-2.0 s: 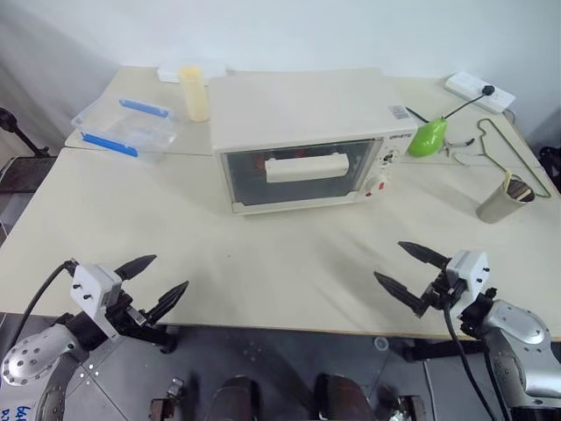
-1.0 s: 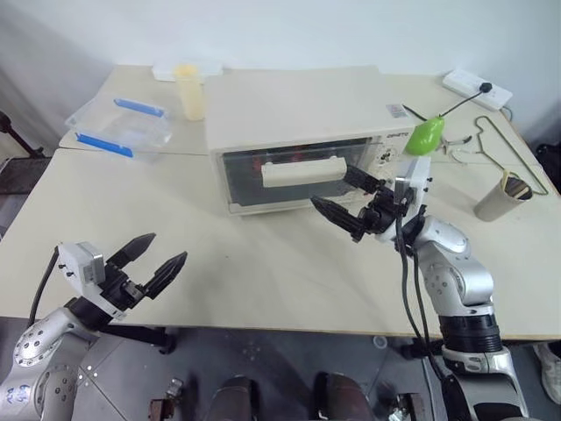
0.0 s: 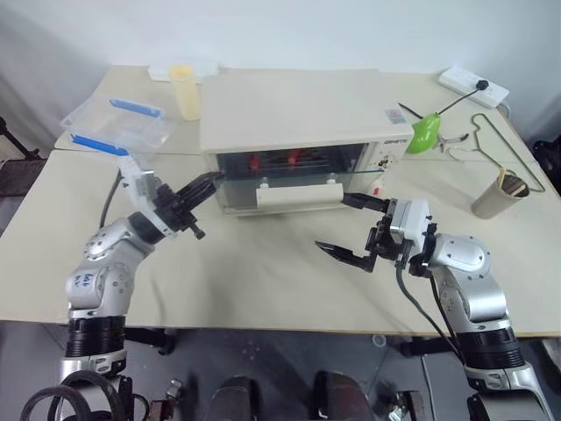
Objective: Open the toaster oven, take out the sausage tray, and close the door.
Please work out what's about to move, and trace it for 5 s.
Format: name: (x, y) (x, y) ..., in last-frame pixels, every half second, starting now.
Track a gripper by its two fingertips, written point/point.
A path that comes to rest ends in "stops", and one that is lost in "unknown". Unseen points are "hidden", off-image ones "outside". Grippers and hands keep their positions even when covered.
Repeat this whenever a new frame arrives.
glass oven door with white handle: (292, 189) (297, 221) (294, 241) (294, 243) (292, 244) (290, 243) (280, 242) (288, 241) (291, 241) stops
ridged metal tray: (279, 149) (284, 149) (279, 149) (279, 150) (277, 151) (276, 152) (272, 164) (284, 191) (287, 200) (289, 209) (288, 214)
split red sausage: (252, 153) (257, 153) (251, 153) (251, 154) (249, 154) (248, 154) (242, 165) (250, 189) (249, 198) (248, 208) (246, 217)
smooth red sausage: (297, 149) (302, 149) (296, 149) (296, 150) (295, 151) (295, 152) (293, 162) (304, 188) (306, 192) (308, 196) (312, 207)
left gripper: (223, 173)/(224, 177) (243, 210)/(246, 214) (248, 245)/(250, 249) (234, 239)/(241, 246) (217, 212)/(236, 230) (209, 182)/(237, 207) (214, 172)/(240, 198) (213, 177)/(238, 202) (221, 190)/(235, 206) (229, 203)/(233, 210) (233, 215)/(233, 218)
right gripper: (335, 196)/(315, 242) (380, 222)/(355, 263) (387, 201)/(363, 240) (315, 158)/(299, 196) (302, 162)/(294, 182) (291, 166)/(290, 170) (287, 183)/(286, 187) (296, 212)/(297, 218) (301, 221)/(302, 227) (305, 231)/(307, 236) (305, 237)/(307, 242)

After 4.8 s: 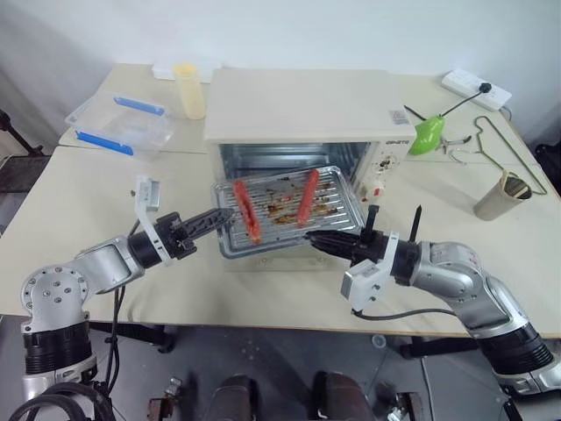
glass oven door with white handle: (294, 240) (295, 240) (295, 240) (294, 240) (296, 240) (298, 240) (302, 241) (301, 233) (305, 175) (314, 174) (323, 174)
ridged metal tray: (289, 211) (287, 219) (285, 226) (284, 237) (227, 244) (169, 252) (132, 249) (131, 237) (150, 246) (200, 263) (249, 279)
split red sausage: (246, 211) (245, 226) (245, 238) (243, 251) (195, 270) (147, 289) (116, 289) (116, 276) (134, 285) (175, 287) (216, 289)
smooth red sausage: (308, 197) (319, 222) (324, 237) (316, 249) (264, 243) (211, 236) (145, 225) (134, 212) (157, 221) (209, 235) (261, 250)
left gripper: (233, 210)/(233, 213) (233, 223)/(233, 226) (234, 235)/(233, 238) (231, 248)/(231, 252) (183, 272)/(184, 275) (135, 296)/(138, 298) (113, 296)/(117, 298) (114, 283)/(117, 286) (131, 292)/(134, 295) (168, 292)/(170, 295) (206, 291)/(207, 295)
right gripper: (306, 233)/(309, 239) (303, 242)/(306, 246) (304, 240)/(305, 257) (316, 219)/(309, 276) (350, 215)/(338, 260) (385, 211)/(367, 244) (373, 245)/(369, 253) (359, 251)/(359, 254) (372, 181)/(371, 184) (388, 209)/(383, 228) (404, 238)/(395, 271)

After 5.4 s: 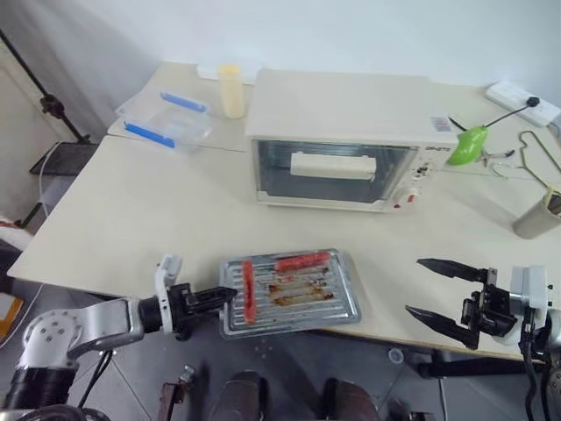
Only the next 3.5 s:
glass oven door with white handle: (330, 174) (318, 174) (305, 174) (307, 173) (308, 173) (303, 172) (299, 172) (303, 172)
ridged metal tray: (289, 292) (273, 288) (267, 279) (289, 272) (312, 264) (319, 263) stops
split red sausage: (249, 291) (236, 290) (231, 284) (255, 273) (280, 262) (288, 259) stops
smooth red sausage: (302, 261) (289, 258) (284, 257) (310, 269) (336, 282) (344, 287) stops
left gripper: (237, 291)/(236, 295) (222, 292)/(221, 296) (215, 287)/(215, 291) (239, 273)/(238, 276) (263, 259)/(262, 262) (262, 256)/(262, 259) (199, 240)/(209, 256) (135, 215)/(159, 248)
right gripper: (416, 261)/(405, 306) (413, 259)/(402, 304) (412, 258)/(400, 303) (417, 261)/(404, 306) (423, 265)/(408, 309) (421, 265)/(406, 310) (408, 253)/(397, 300) (394, 240)/(390, 289)

